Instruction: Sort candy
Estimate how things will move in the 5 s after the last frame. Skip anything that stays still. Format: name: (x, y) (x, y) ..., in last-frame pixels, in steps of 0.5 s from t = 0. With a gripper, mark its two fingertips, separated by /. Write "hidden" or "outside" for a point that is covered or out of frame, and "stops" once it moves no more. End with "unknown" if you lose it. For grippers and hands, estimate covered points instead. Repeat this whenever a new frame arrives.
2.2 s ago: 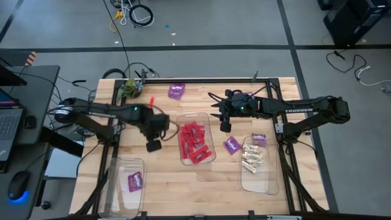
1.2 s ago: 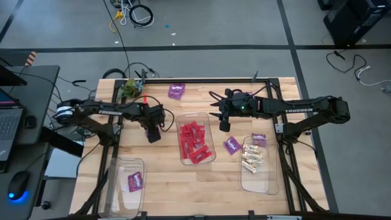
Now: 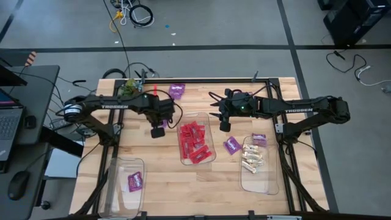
clear plastic container: (122, 188) (122, 188) (122, 188) (122, 188) (122, 188) (122, 188) (129, 177) (138, 165) (145, 157) (152, 148) (152, 148)
purple candy packet: (135, 182) (135, 182) (135, 182) (135, 182) (135, 182) (135, 182) (141, 172) (148, 161) (154, 153) (160, 145) (160, 145)
purple candy packet: (160, 122) hidden hidden hidden hidden hidden (142, 161) (146, 156) (152, 148) (159, 139) (159, 139)
robot's left gripper: (160, 123)/(160, 123) (162, 123)/(161, 128) (162, 125)/(162, 129) (163, 123)/(163, 123) (154, 126)/(154, 126) (136, 160)/(136, 160) (136, 156)/(136, 156) (153, 134)/(153, 134) (162, 125)/(162, 127) (171, 120)/(171, 121) (175, 113)/(175, 113)
robot's right gripper: (210, 113)/(211, 106) (210, 114)/(211, 106) (210, 113)/(211, 106) (210, 114)/(211, 106) (210, 113)/(211, 106) (210, 113)/(211, 106) (210, 113)/(211, 106) (210, 113)/(211, 106) (210, 109)/(212, 102) (217, 115)/(219, 106) (222, 138)/(222, 130)

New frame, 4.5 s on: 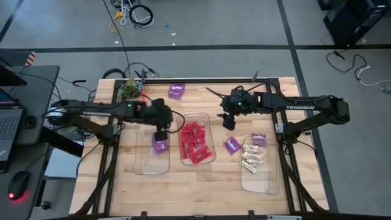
purple candy packet: (232, 145) (232, 145) (232, 145) (229, 137) (217, 112) (206, 94) (203, 94) (201, 94) (189, 101) (170, 120) (160, 137)
robot's left gripper: (171, 120)/(171, 121) (175, 113)/(175, 113) (173, 107)/(173, 107) (173, 96)/(173, 96) (186, 95)/(187, 96) (197, 95)/(198, 101) (199, 92)/(200, 95) (199, 94)/(199, 94) (186, 99)/(186, 99) (158, 124)/(158, 124) (153, 145)/(153, 145)
robot's right gripper: (217, 115)/(219, 106) (222, 138)/(222, 130) (228, 148)/(227, 141) (227, 140)/(227, 139) (218, 101)/(218, 101) (208, 89)/(209, 88) (207, 89)/(207, 88) (207, 91)/(209, 89) (215, 93)/(222, 84) (213, 97)/(219, 89) (212, 99)/(217, 91)

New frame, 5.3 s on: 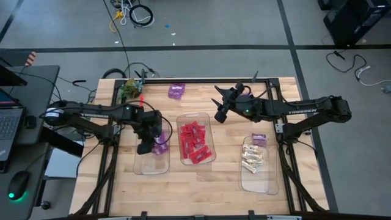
purple candy packet: (259, 140) (259, 140) (259, 140) (259, 140) (258, 139) (258, 139) (258, 138) (243, 124) (225, 107) (209, 93) (208, 90)
robot's left gripper: (154, 145)/(153, 147) (165, 132)/(165, 134) (173, 128)/(173, 128) (173, 124)/(173, 124) (173, 121)/(173, 121) (173, 121)/(173, 121) (173, 122)/(173, 122) (173, 118)/(173, 118) (178, 111)/(178, 111) (191, 104)/(191, 106) (200, 90)/(204, 98)
robot's right gripper: (212, 99)/(218, 91) (230, 109)/(237, 101) (246, 122)/(253, 116) (254, 137)/(262, 134) (251, 136)/(256, 133) (249, 130)/(256, 127) (250, 133)/(256, 131) (252, 131)/(252, 131) (233, 106)/(233, 106) (207, 88)/(207, 88) (207, 84)/(207, 84)

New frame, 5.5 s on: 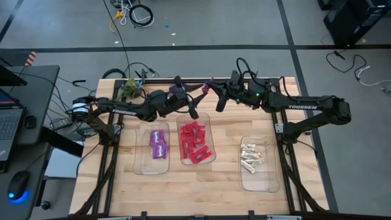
purple candy packet: (206, 88) (191, 103) (176, 117) (161, 132) (160, 138) (160, 143) (159, 147) stops
robot's left gripper: (204, 85)/(207, 92) (205, 89)/(205, 90) (187, 102)/(188, 103) (156, 129)/(157, 130) (151, 141)/(152, 145) (159, 120)/(161, 126) (170, 93)/(171, 95) (175, 86)/(178, 90) (174, 84)/(177, 89) (173, 87)/(175, 90) (176, 84)/(176, 84)
robot's right gripper: (207, 83)/(207, 83) (209, 82)/(209, 81) (218, 82)/(224, 75) (210, 89)/(215, 82) (209, 90)/(215, 83) (209, 90)/(215, 83) (211, 93)/(216, 85) stops

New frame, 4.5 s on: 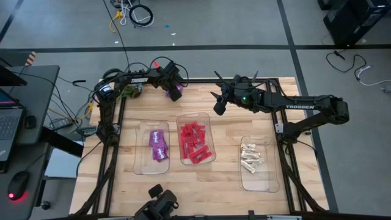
purple candy packet: (176, 89) (175, 89) (175, 89) (174, 89) (175, 87) (170, 94) (158, 122) (157, 139) (157, 140) stops
robot's left gripper: (173, 87)/(175, 90) (176, 84)/(176, 84) (172, 88)/(173, 91) (170, 87)/(172, 90) (172, 85)/(172, 85) (166, 93)/(166, 93) (150, 121)/(150, 121) (152, 144)/(152, 144) (152, 139)/(153, 142) (166, 108)/(167, 110) (169, 90)/(170, 91)

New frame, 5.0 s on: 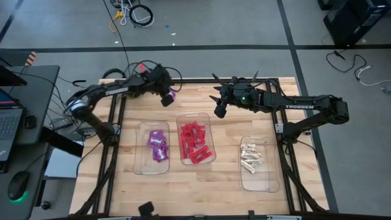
purple candy packet: (169, 94) hidden hidden hidden hidden hidden (151, 152) (152, 154) stops
robot's left gripper: (169, 90)/(170, 91) (172, 92)/(174, 98) (171, 94)/(173, 98) (173, 90)/(173, 90) (164, 98)/(164, 98) (154, 133)/(154, 133) (152, 149)/(152, 149) (157, 149)/(156, 153) (170, 138)/(170, 138) (170, 120)/(170, 120) (169, 111)/(169, 111)
robot's right gripper: (210, 96)/(214, 89) (210, 95)/(214, 88) (211, 94)/(215, 87) (211, 94)/(215, 87) (212, 96)/(216, 89) (211, 99)/(214, 92) (211, 99)/(214, 92) (216, 98)/(220, 90) (231, 92)/(239, 85) (234, 98)/(242, 93) (235, 100)/(238, 98)

